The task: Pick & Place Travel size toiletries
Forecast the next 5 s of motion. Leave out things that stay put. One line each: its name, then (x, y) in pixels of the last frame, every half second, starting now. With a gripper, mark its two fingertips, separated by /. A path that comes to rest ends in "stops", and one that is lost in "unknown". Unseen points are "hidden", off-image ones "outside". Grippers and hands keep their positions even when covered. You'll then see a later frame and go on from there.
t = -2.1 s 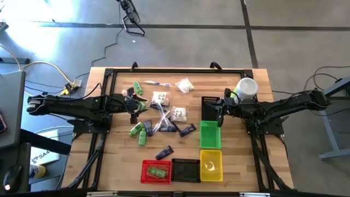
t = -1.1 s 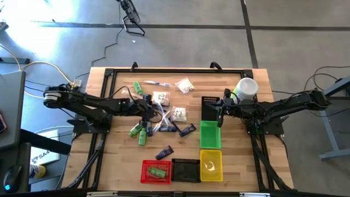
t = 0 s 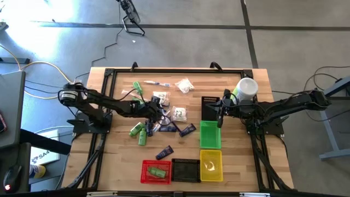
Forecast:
plastic-wrapped toothbrush: (164, 114) (164, 114) (164, 114) (164, 114) (165, 112) (166, 107) (166, 96) (166, 95) (168, 99) (171, 103) (172, 105)
robot's left gripper: (164, 109)/(162, 116) (165, 109)/(163, 116) (165, 107)/(163, 114) (164, 109)/(164, 112) (164, 110)/(164, 111) (165, 105)/(165, 106) (164, 98)/(164, 99) (163, 97)/(164, 97) (166, 100)/(166, 100) (171, 106)/(171, 107) (171, 105)/(171, 106)
robot's right gripper: (206, 105)/(206, 105) (206, 105)/(206, 105) (206, 105)/(206, 105) (206, 105)/(206, 105) (206, 105)/(206, 105) (206, 105)/(206, 105) (206, 105)/(206, 105) (206, 105)/(206, 105) (199, 108)/(199, 108) (193, 110)/(193, 110) (186, 109)/(186, 109)

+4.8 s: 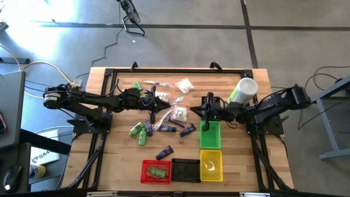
plastic-wrapped toothbrush: (172, 104) (173, 107) (173, 108) (174, 109) (175, 110) (176, 110) (176, 110) (177, 110) (177, 110) (177, 110) (177, 113)
robot's left gripper: (171, 105)/(171, 106) (171, 107)/(171, 108) (172, 107)/(172, 108) (174, 109)/(174, 109) (176, 108)/(176, 109) (177, 110)/(177, 110) (177, 110)/(177, 110) (177, 110)/(176, 110) (177, 108)/(176, 112) (170, 106)/(169, 111) (163, 105)/(163, 110)
robot's right gripper: (190, 108)/(190, 108) (181, 107)/(181, 107) (177, 111)/(179, 104) (177, 110)/(179, 104) (177, 111)/(178, 106) stops

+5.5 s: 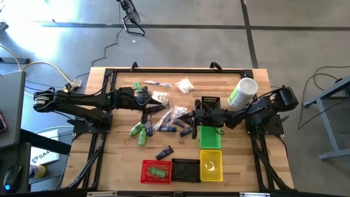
plastic-wrapped toothbrush: (178, 117) (183, 136) (185, 156) (192, 163) (188, 162) (185, 164) (180, 166) stops
robot's right gripper: (178, 118)/(178, 117) (184, 137)/(184, 137) (186, 158)/(186, 158) (192, 161)/(192, 160) (188, 163)/(188, 163) (185, 161)/(185, 161) (185, 162)/(185, 157) (184, 157)/(184, 155) (192, 137)/(192, 136) (196, 125)/(196, 125) (190, 116)/(190, 116)

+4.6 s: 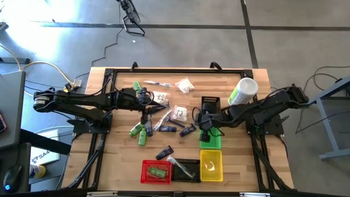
robot's left gripper: (160, 105)/(160, 109) (163, 102)/(163, 107) (162, 102)/(162, 107) (162, 103)/(162, 108) (161, 104)/(162, 108) (161, 104)/(162, 108) (161, 104)/(162, 108) (159, 104)/(160, 108) (152, 105)/(152, 110) (146, 106)/(146, 111) (146, 107)/(146, 111)
robot's right gripper: (195, 124)/(195, 124) (189, 114)/(189, 114) (187, 114)/(187, 114) (187, 122)/(187, 122) (188, 125)/(188, 125) (186, 121)/(186, 121) (185, 119)/(185, 119) (185, 123)/(185, 116) (184, 125)/(184, 118) (182, 132)/(181, 125) (183, 134)/(181, 127)

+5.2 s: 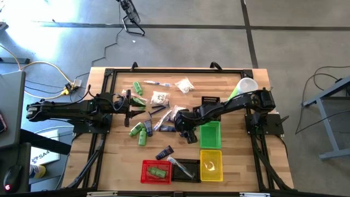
dark blue tube: (188, 130) hidden hidden hidden hidden hidden hidden (186, 127) (194, 119) (200, 111) (204, 108)
robot's right gripper: (182, 135)/(180, 129) (183, 136)/(181, 129) (183, 135)/(181, 128) (187, 134)/(185, 127) (187, 134)/(185, 127) (187, 133)/(185, 128) (184, 132)/(183, 128) (180, 125)/(180, 120) (188, 109)/(189, 105) (198, 102)/(200, 98) (203, 101)/(207, 98)

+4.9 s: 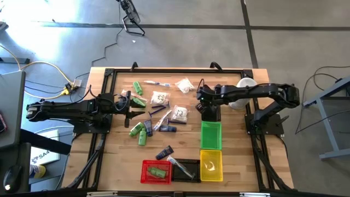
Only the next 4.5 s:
dark blue tube: (203, 107) (207, 110) hidden hidden hidden hidden hidden hidden (209, 112) (209, 112)
robot's left gripper: (146, 108)/(145, 112) (146, 108)/(145, 112) (146, 108)/(145, 112) (146, 108)/(145, 112) (145, 108)/(145, 112) (145, 108)/(145, 113) (145, 108)/(145, 113) (145, 105)/(145, 109) (144, 101)/(145, 105) (144, 101)/(146, 106)
robot's right gripper: (203, 101)/(206, 98) (203, 102)/(207, 98) (204, 99)/(206, 97) (204, 106)/(204, 106) (195, 113)/(195, 113) (189, 115)/(189, 115) (187, 114)/(187, 114) (186, 105)/(186, 105) (186, 96)/(186, 96) (187, 98)/(187, 98)

